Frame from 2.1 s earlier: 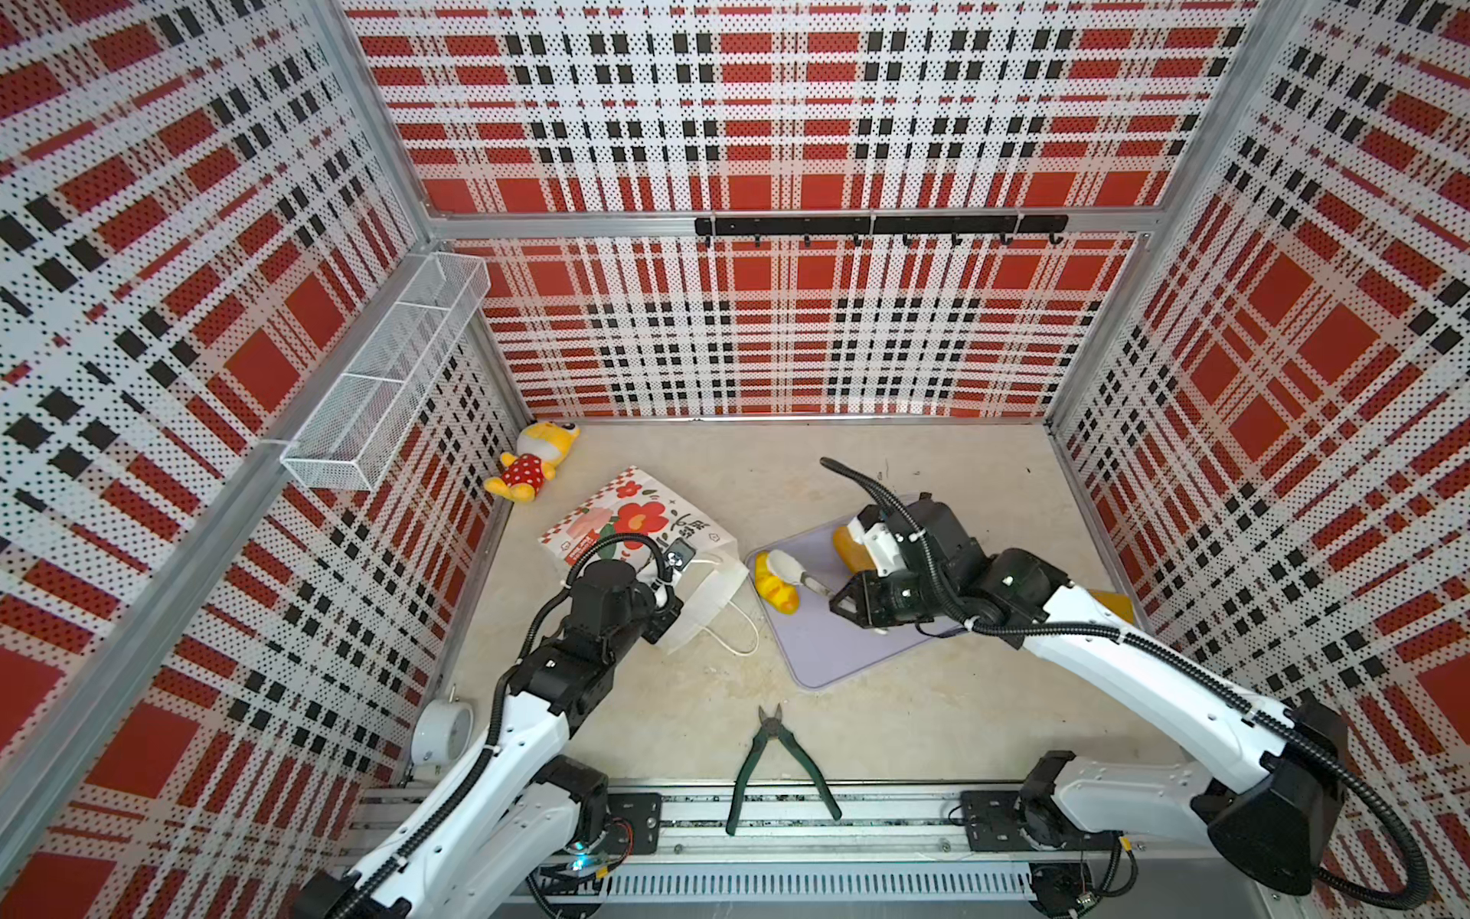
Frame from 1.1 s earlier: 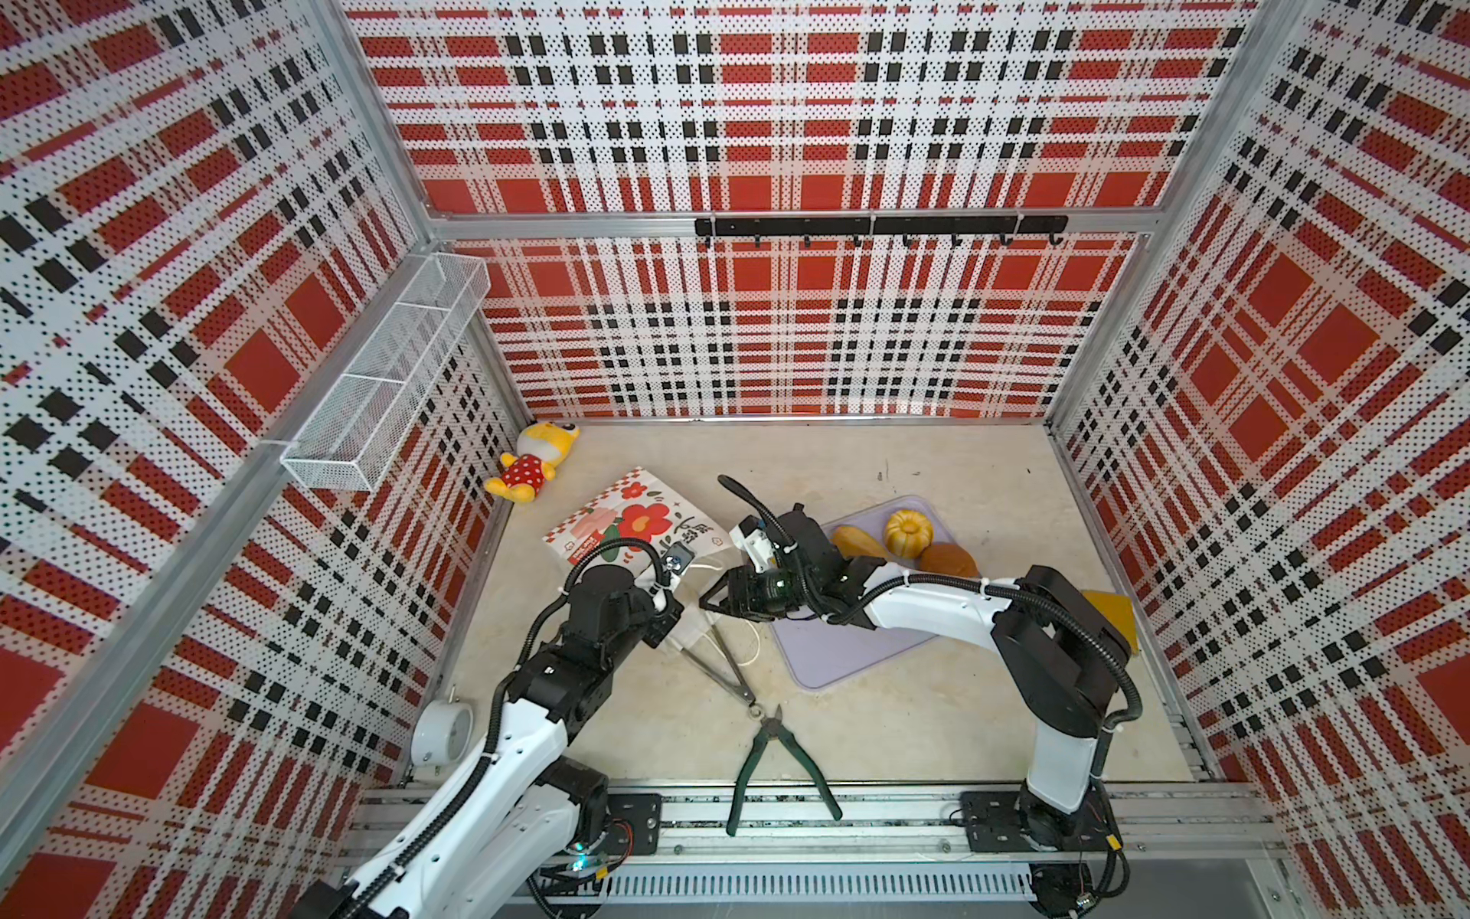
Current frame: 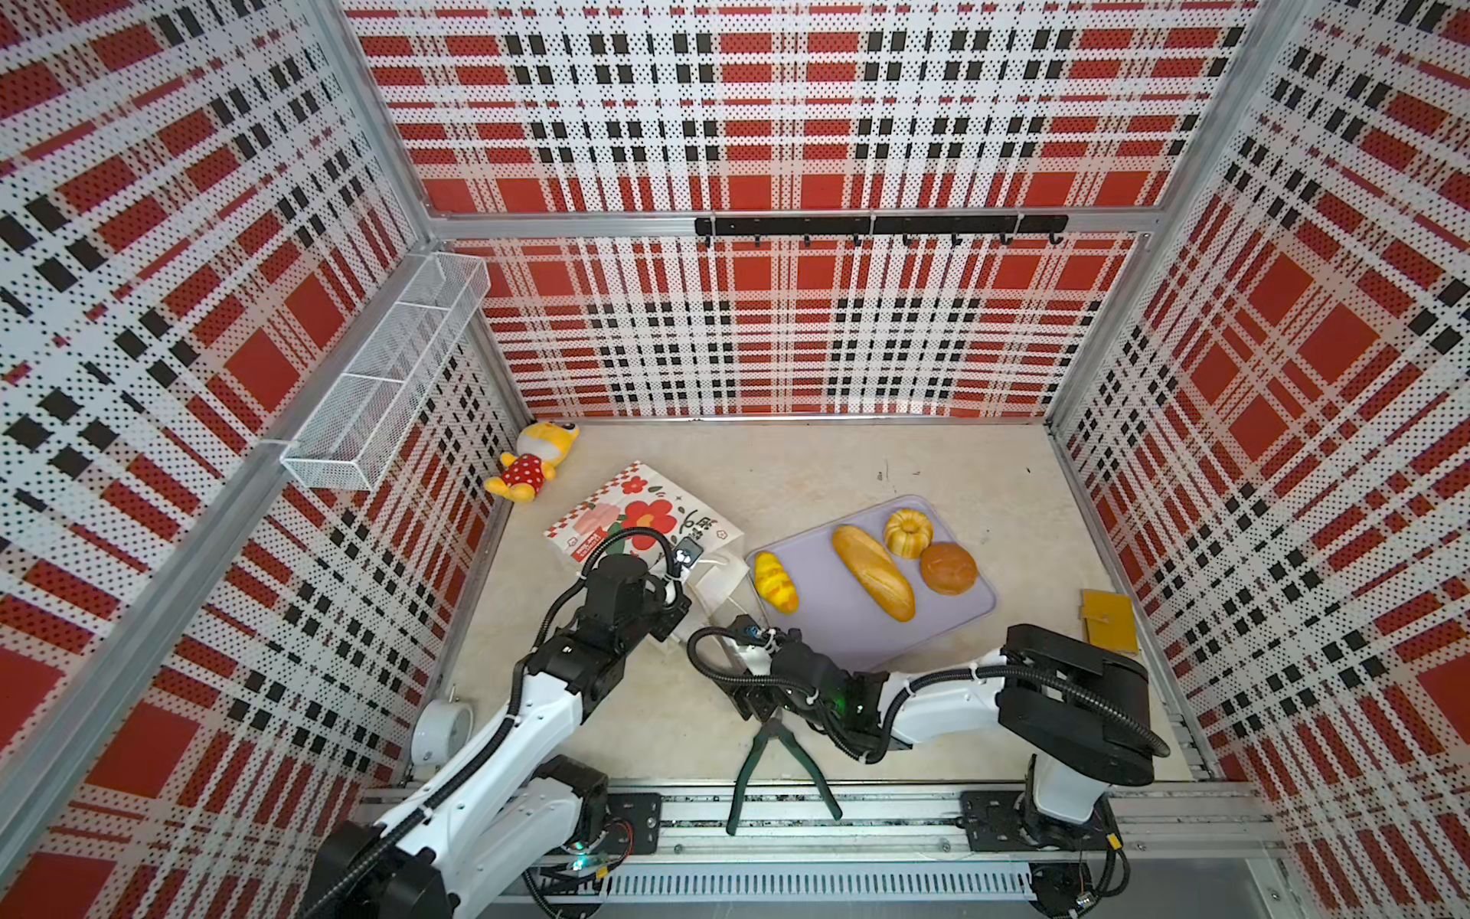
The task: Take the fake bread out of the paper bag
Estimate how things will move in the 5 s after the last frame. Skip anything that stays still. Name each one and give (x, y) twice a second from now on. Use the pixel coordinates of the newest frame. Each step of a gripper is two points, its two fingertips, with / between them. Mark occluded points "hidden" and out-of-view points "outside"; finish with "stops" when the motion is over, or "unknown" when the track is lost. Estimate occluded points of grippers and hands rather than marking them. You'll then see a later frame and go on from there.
floral paper bag: (650, 535) (653, 533) (655, 531) (655, 531) (654, 531) (640, 532) (637, 537) (643, 535) (652, 528) (660, 520) (668, 512)
white-tipped metal tongs: (724, 646) (725, 640) (726, 636) (726, 634) (725, 632) (715, 631) (722, 627) (740, 625) (734, 618) (729, 611) (724, 604)
robot's right gripper: (714, 676)/(743, 640) (705, 690)/(729, 653) (715, 669)/(722, 658) (718, 650)/(723, 642) (714, 673)/(735, 643) (711, 662)/(719, 651) (727, 649)/(734, 639) (744, 641)/(751, 632) (742, 639)/(751, 630) (742, 622)/(749, 622) (740, 611)/(745, 614)

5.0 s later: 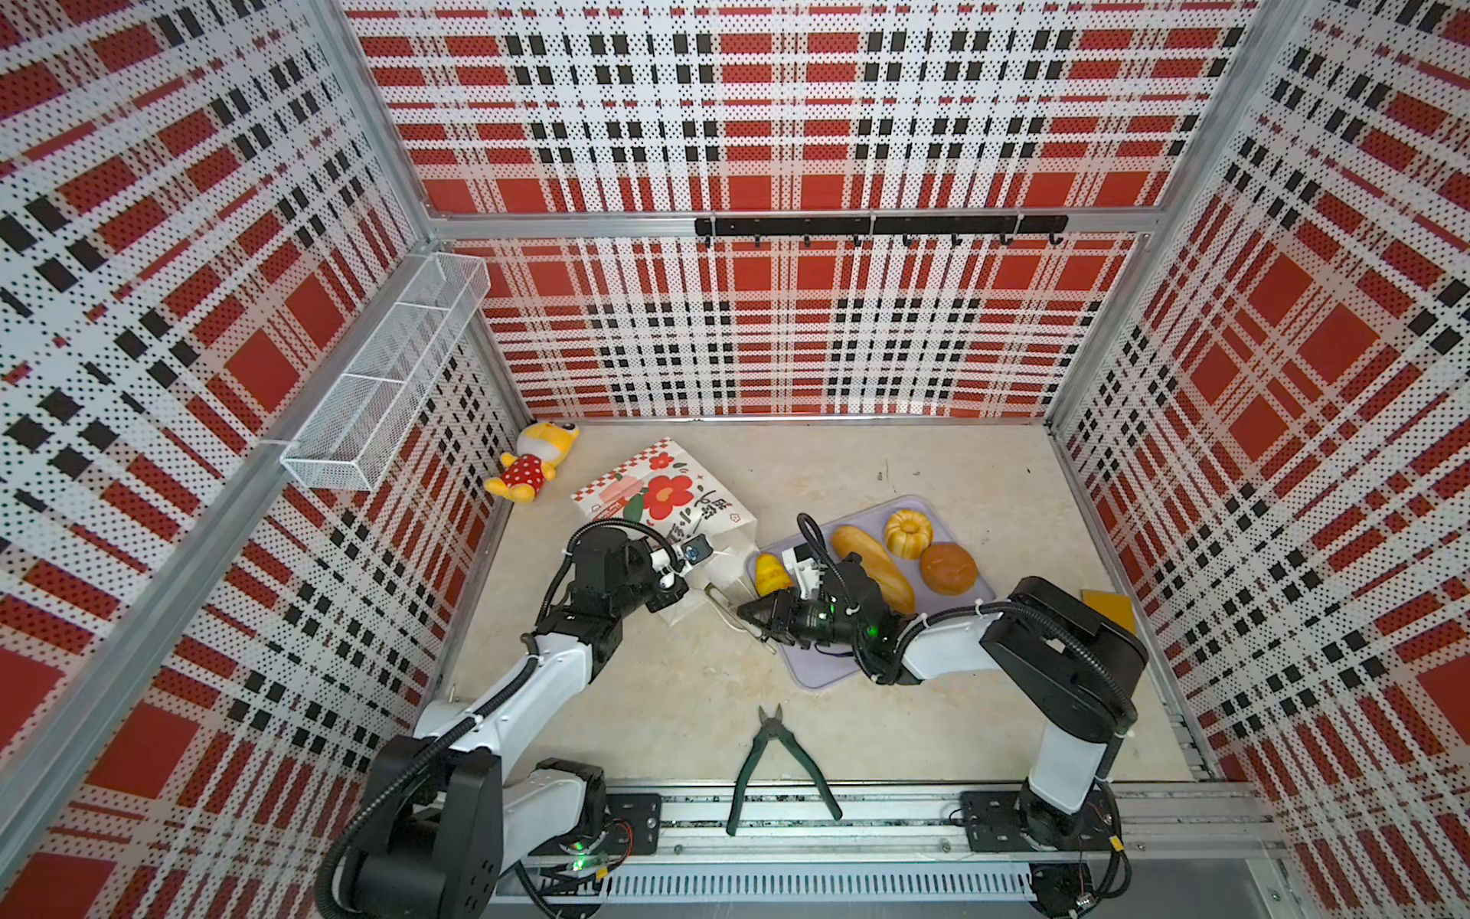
white-tipped metal tongs: (724, 604) (721, 603) (720, 603) (718, 598) (713, 587) (710, 586) (713, 578) (734, 576) (777, 582) (830, 568) (850, 596)
long twisted bread: hidden hidden hidden hidden hidden hidden hidden hidden (693, 549) (726, 561) (753, 626)
robot's left gripper: (688, 549)/(688, 549) (683, 555)/(683, 555) (682, 557)/(682, 558) (682, 557)/(683, 557) (682, 557)/(682, 557) (682, 557)/(682, 557) (682, 556)/(682, 556) (666, 526)/(667, 527) (658, 503)/(658, 503) (666, 511)/(666, 511) (680, 512)/(681, 512)
robot's right gripper: (740, 611)/(745, 614) (729, 598)/(734, 607) (734, 608)/(739, 618) (733, 596)/(737, 608) (721, 585)/(725, 598) (722, 588)/(727, 599) (723, 592)/(727, 599) (746, 574)/(751, 578) (782, 596)/(789, 598) (841, 586)/(848, 587) (875, 598)/(882, 599)

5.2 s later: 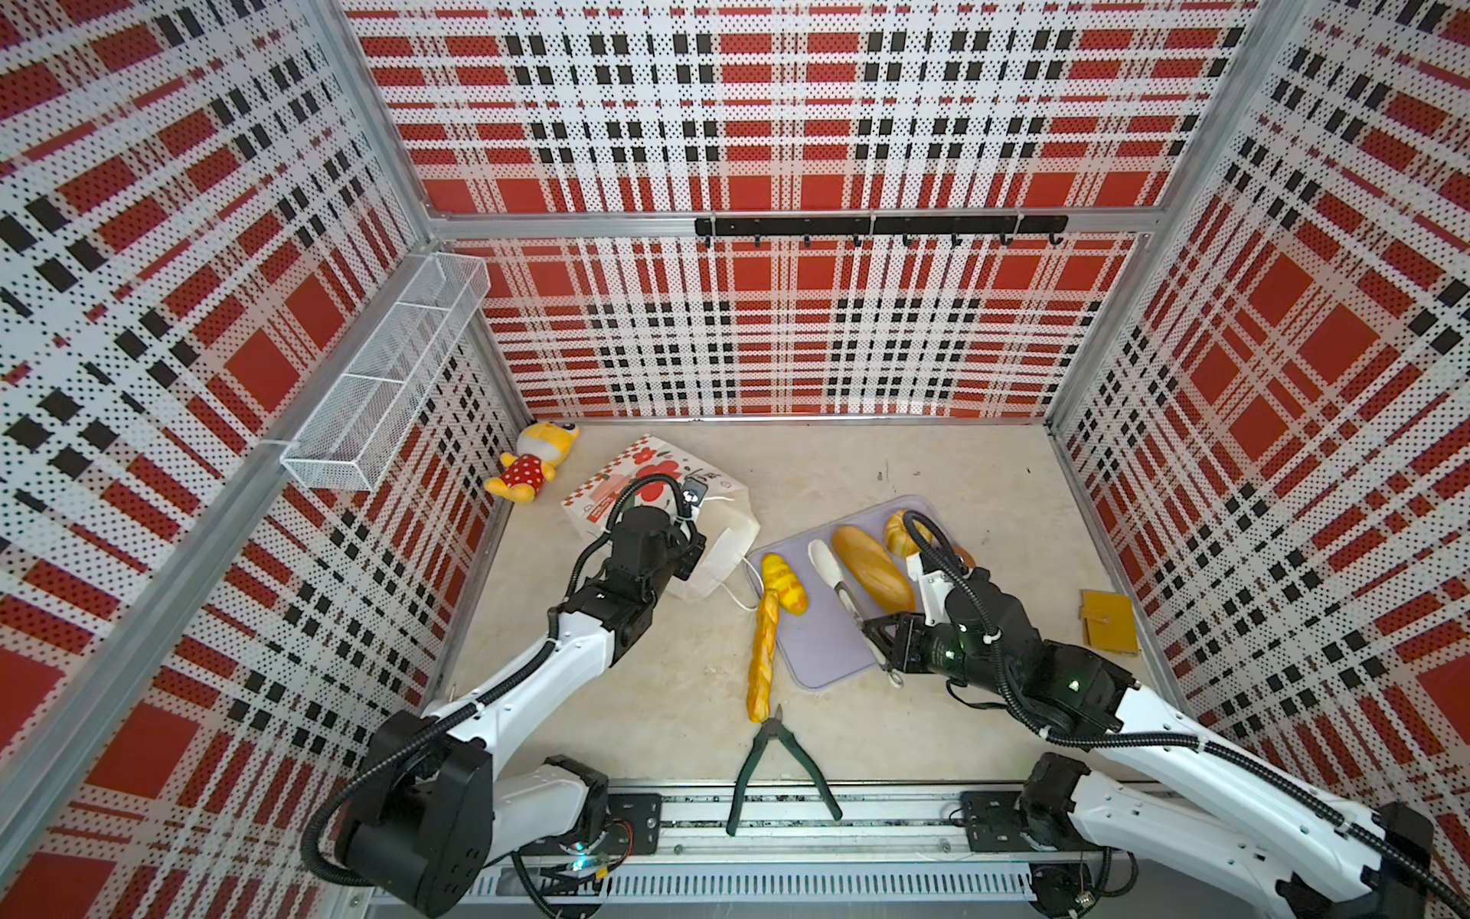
white-tipped metal tongs: (855, 611) (841, 636) (822, 595) (740, 562) (740, 581) (795, 635) (792, 646) (775, 646) (758, 646) (728, 588) (700, 522)
long twisted bread: (763, 657) (763, 657) (763, 657) (763, 657) (762, 658) (761, 659) (748, 661) (734, 664) (719, 666) stops
robot's left gripper: (684, 514)/(684, 514) (664, 504)/(664, 504) (672, 487)/(672, 487) (661, 489)/(661, 489) stops
robot's right gripper: (865, 624)/(873, 625) (851, 649)/(859, 649) (833, 607)/(841, 606) (740, 582)/(747, 582) (778, 581)/(786, 581) (815, 657)/(824, 655) (839, 638)/(849, 637) (817, 668)/(826, 666) (765, 655)/(774, 653) (742, 574)/(750, 574) (709, 535)/(716, 536)

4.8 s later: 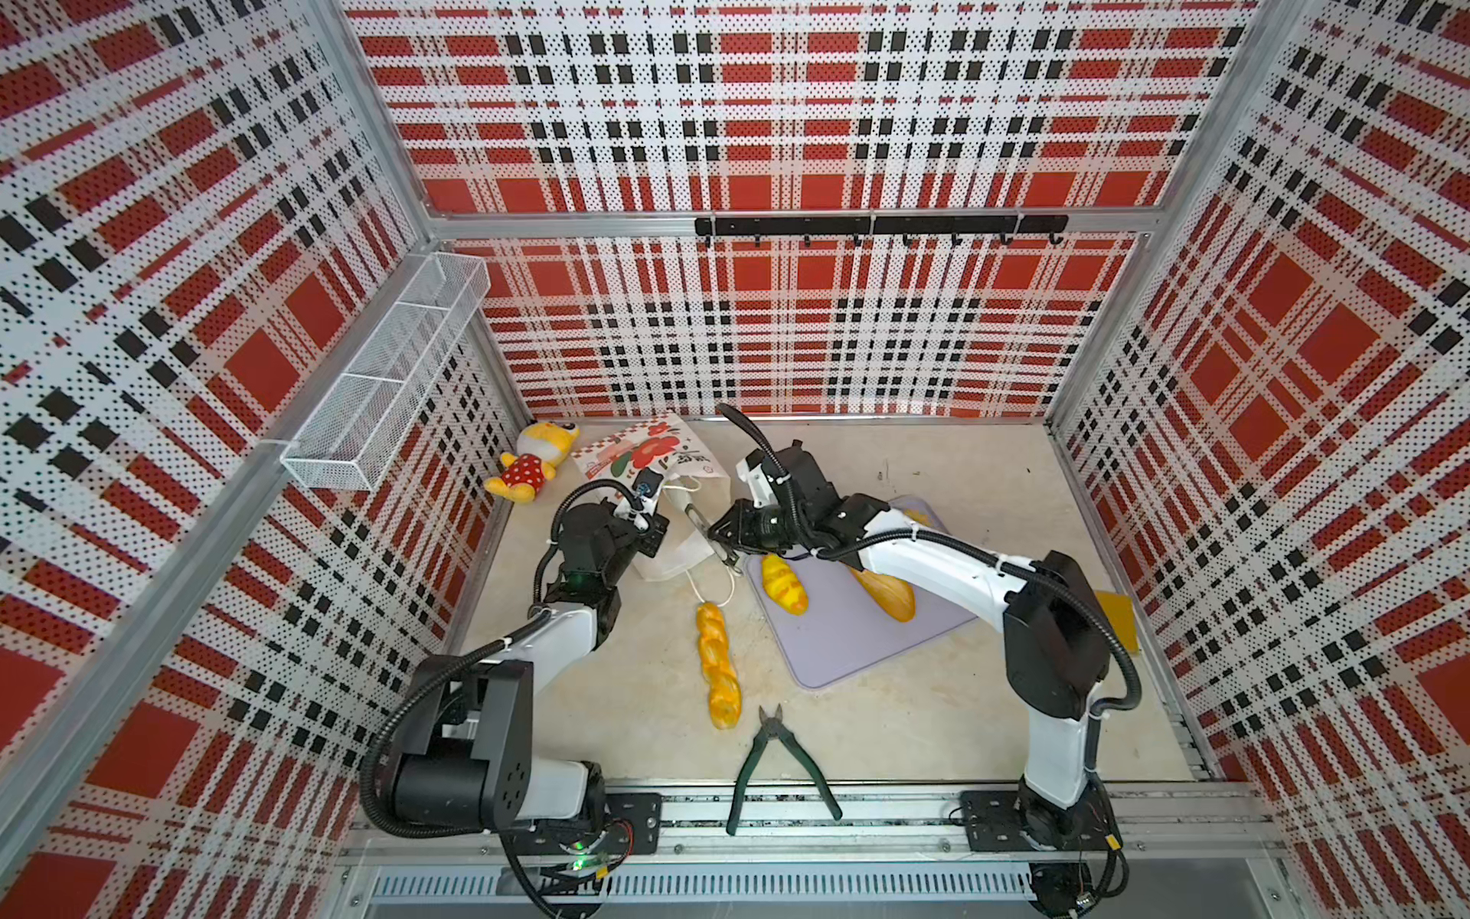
white-tipped metal tongs: (701, 526) (698, 515) (701, 518) (742, 536) (823, 449) (817, 466) stops
robot's right gripper: (710, 533)/(718, 535) (713, 531)/(720, 531) (707, 518)/(714, 518) (748, 576)/(755, 576) (827, 446)/(835, 446) (815, 477)/(822, 477) (804, 480)/(831, 477) (794, 482)/(828, 477) (788, 492)/(821, 486) (794, 493)/(815, 489) (809, 500)/(819, 498)

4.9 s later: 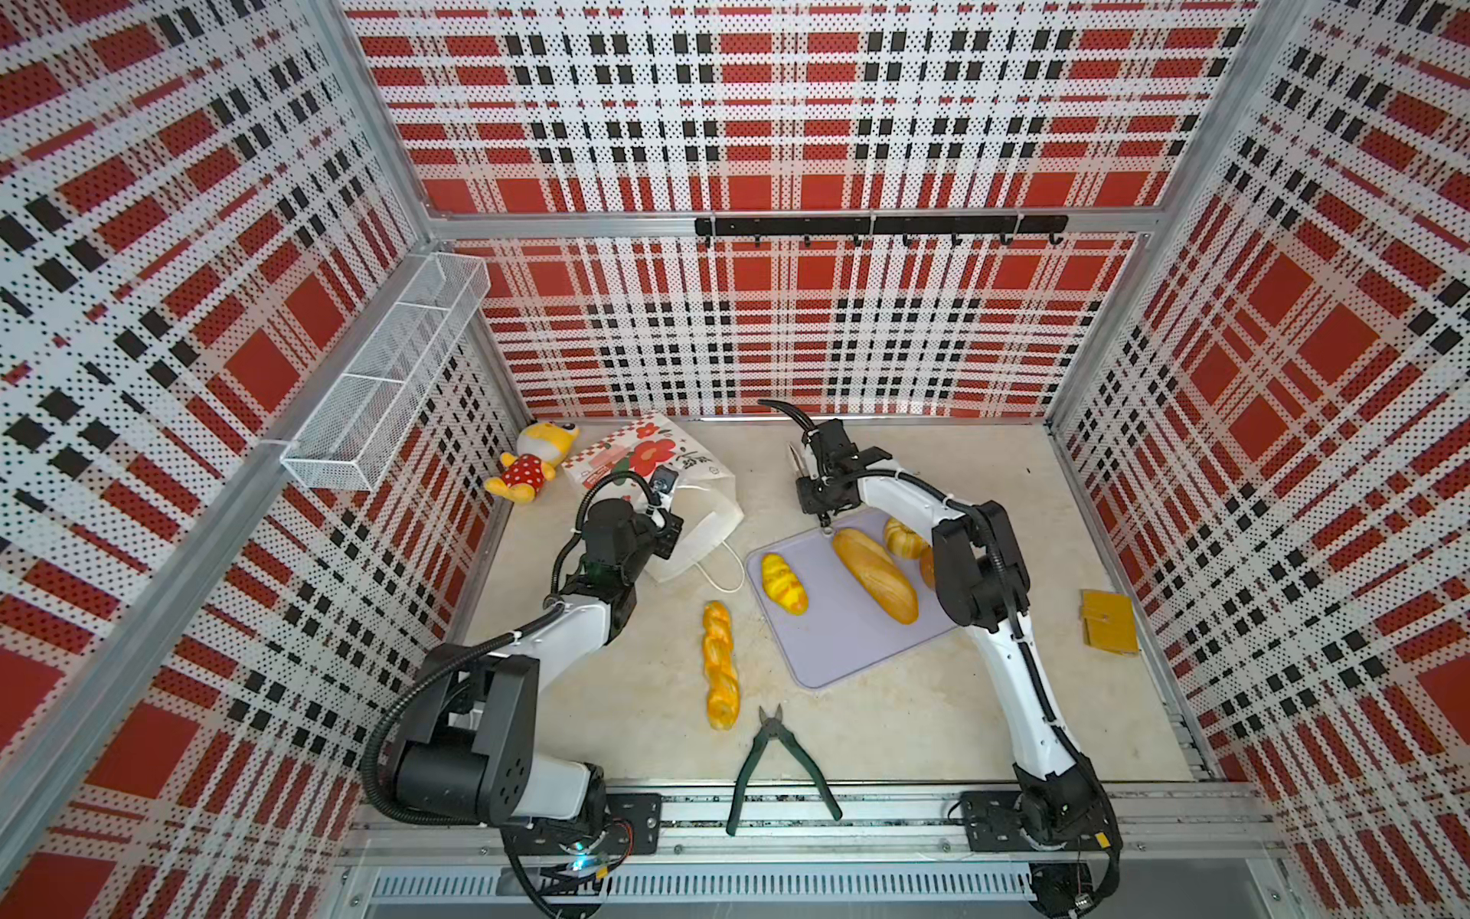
white-tipped metal tongs: (808, 480) (820, 459) (822, 485) (783, 543) (736, 545) (701, 548) (690, 544) (688, 538) (682, 552) (684, 571) (690, 568)
robot's right gripper: (805, 499)/(814, 497) (815, 476)/(829, 475) (818, 499)/(834, 499) (791, 578)/(805, 577) (726, 562)/(737, 565) (699, 561)/(709, 568) (698, 561)/(712, 569) (693, 557)/(710, 563) (686, 573)/(704, 576) (685, 592)/(703, 594) (674, 571)/(691, 572)

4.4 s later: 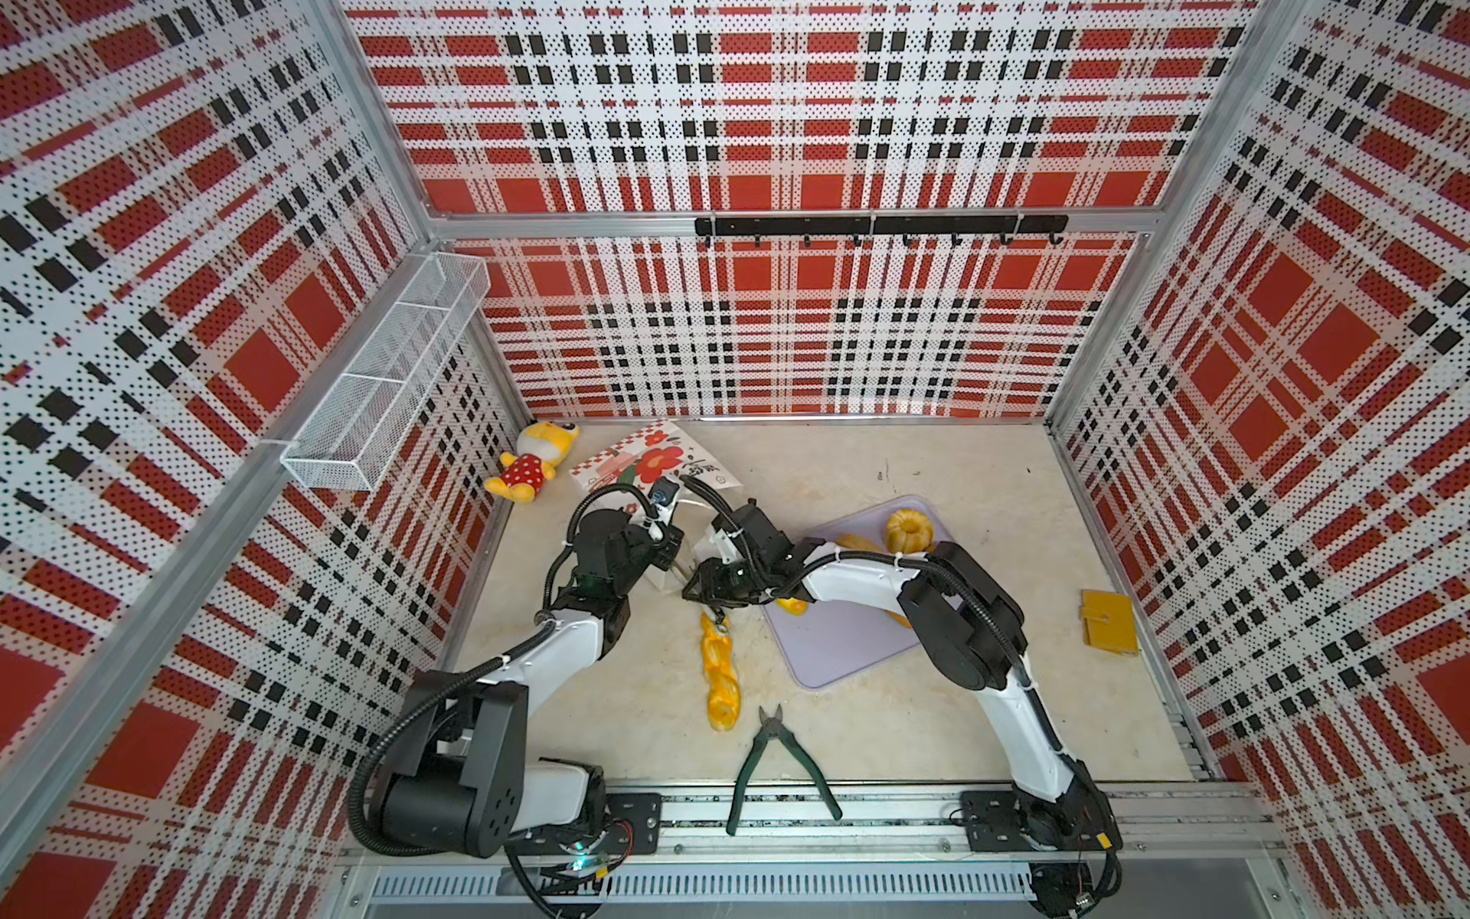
white-tipped metal tongs: (682, 572) (689, 569) (696, 566) (703, 563) (746, 584) (818, 610) (874, 636) (865, 635) (867, 640) (793, 606) (713, 567)
yellow ridged bread roll: hidden hidden hidden hidden (687, 533) (761, 545) (822, 559) (819, 565) (816, 571) hidden hidden
robot's right gripper: (685, 594)/(703, 596) (672, 567)/(690, 569) (681, 580)/(689, 580) (707, 585)/(716, 585) (745, 604)/(754, 604) (813, 624)/(822, 624) (870, 650)/(880, 653) (858, 646)/(868, 648) (858, 651)/(877, 656) (833, 629)/(846, 632) (697, 573)/(706, 577)

